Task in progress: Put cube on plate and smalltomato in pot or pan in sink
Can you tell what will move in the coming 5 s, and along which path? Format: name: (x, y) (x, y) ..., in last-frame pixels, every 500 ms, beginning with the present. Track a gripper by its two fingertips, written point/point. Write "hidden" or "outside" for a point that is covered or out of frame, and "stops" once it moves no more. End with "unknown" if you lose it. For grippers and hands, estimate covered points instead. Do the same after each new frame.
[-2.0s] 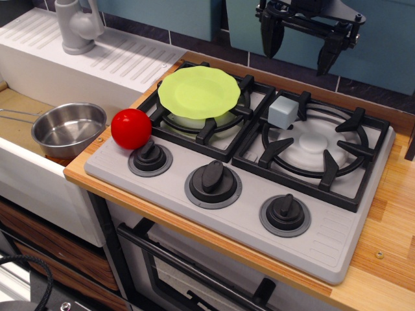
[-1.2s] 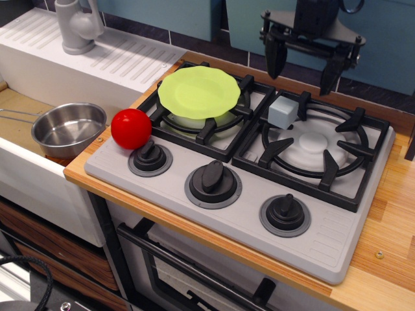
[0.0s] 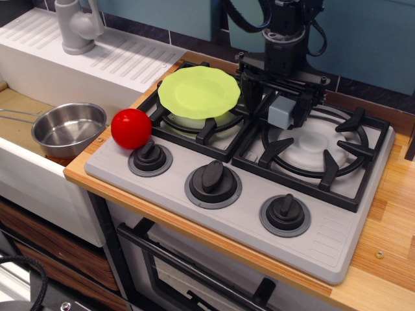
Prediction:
gray cube: (283, 113) (282, 110) (286, 100) (260, 81) (236, 70) (216, 62) (205, 64) (202, 78) (207, 76) stops
black gripper: (252, 110)/(298, 127) (265, 115)/(294, 125) (270, 104)/(300, 113) (244, 85)/(273, 94) (222, 74)/(246, 86) (202, 66)/(225, 77) (192, 67)/(214, 78) (183, 77)/(211, 91) (182, 84)/(217, 100) (180, 67)/(216, 83) (177, 57)/(212, 74)

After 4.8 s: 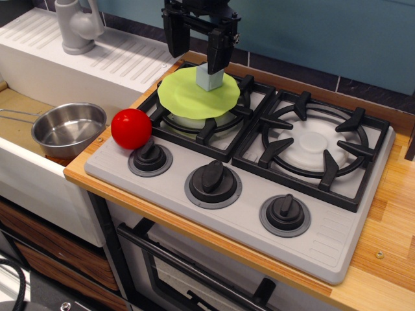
red tomato: (131, 129) (131, 129) (131, 129) (131, 129) (131, 129) (131, 129) (131, 129) (131, 129) (131, 129) (125, 128) (113, 111)
black gripper: (175, 57)/(211, 74) (179, 58)/(214, 75) (164, 55)/(200, 76) (144, 56)/(181, 81) (121, 72)/(158, 99) (105, 92)/(142, 119) (104, 99)/(140, 125) (105, 110)/(140, 135) (111, 117)/(147, 140) (109, 118)/(145, 140) (97, 101)/(135, 124)

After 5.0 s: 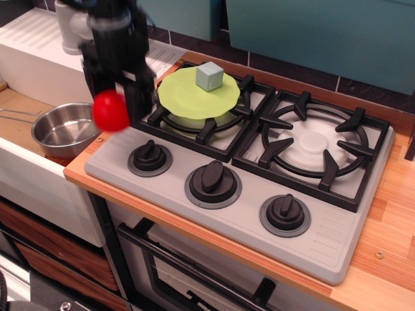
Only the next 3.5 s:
red tomato: (113, 111) (93, 74) (83, 63) (73, 68) (62, 79) (66, 97) (70, 111) (71, 117)
black gripper: (97, 101)/(135, 124) (79, 63)/(112, 87) (71, 53)/(99, 76) (63, 57)/(88, 79) (53, 69)/(75, 89) (58, 84)/(79, 104) (59, 87)/(79, 104) (56, 70)/(77, 86)

